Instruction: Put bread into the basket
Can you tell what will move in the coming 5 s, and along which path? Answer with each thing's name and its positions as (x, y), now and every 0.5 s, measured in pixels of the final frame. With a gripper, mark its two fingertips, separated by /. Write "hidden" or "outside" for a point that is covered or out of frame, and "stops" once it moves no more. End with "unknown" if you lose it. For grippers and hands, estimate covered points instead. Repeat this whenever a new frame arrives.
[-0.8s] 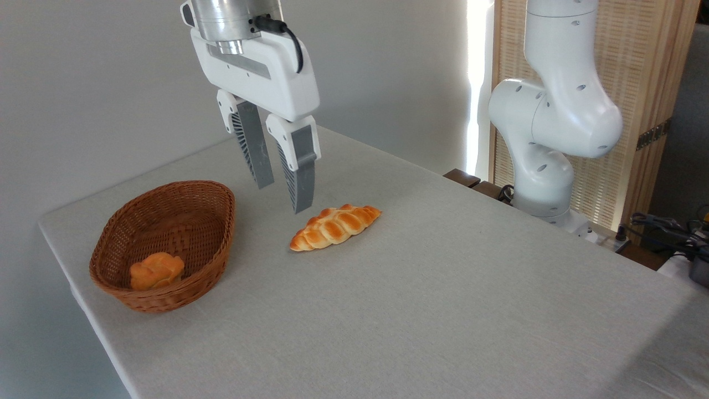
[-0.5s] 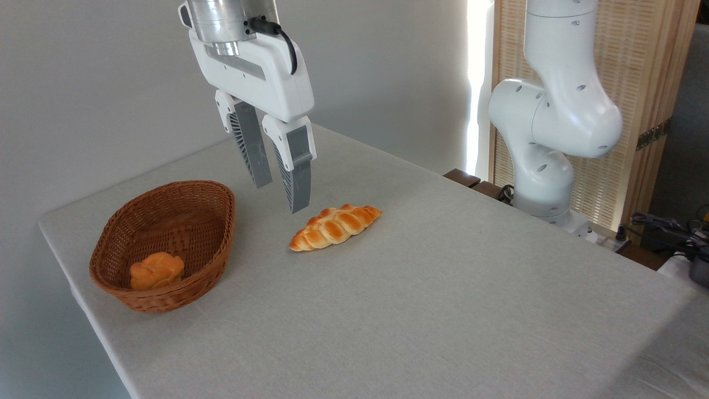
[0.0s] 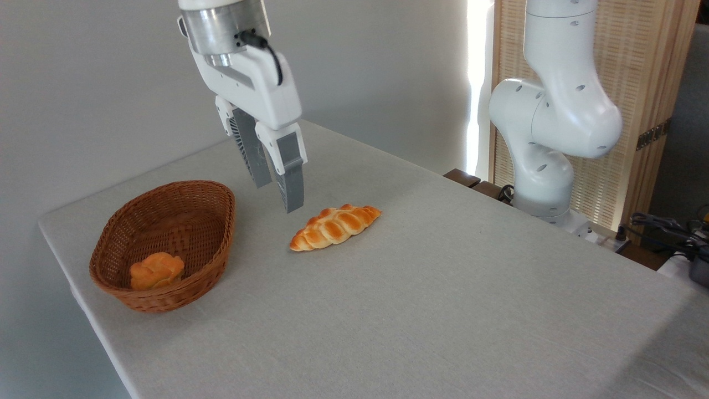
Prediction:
golden croissant bread: (336, 227) (336, 227) (335, 226) (335, 226) (335, 225) (335, 226) (297, 221) (232, 212) (180, 207) (181, 219) (181, 231)
robot gripper: (294, 209)/(264, 184) (323, 211)/(299, 185) (336, 231)/(316, 207) (341, 240)/(322, 217) (340, 240)/(323, 219) (337, 236)/(327, 222) (295, 228)/(290, 219) (229, 218)/(226, 210) (176, 211)/(176, 202) (181, 211)/(179, 197) (185, 211)/(182, 192)

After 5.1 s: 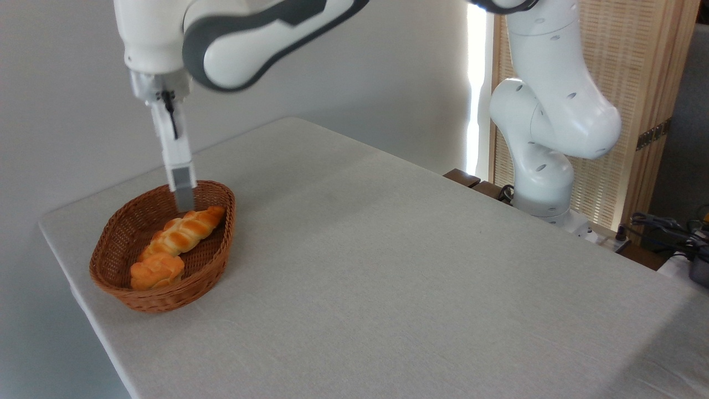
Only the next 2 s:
robot gripper: (186, 211)/(183, 191) (275, 192)/(251, 171) (304, 206)/(268, 182) stops

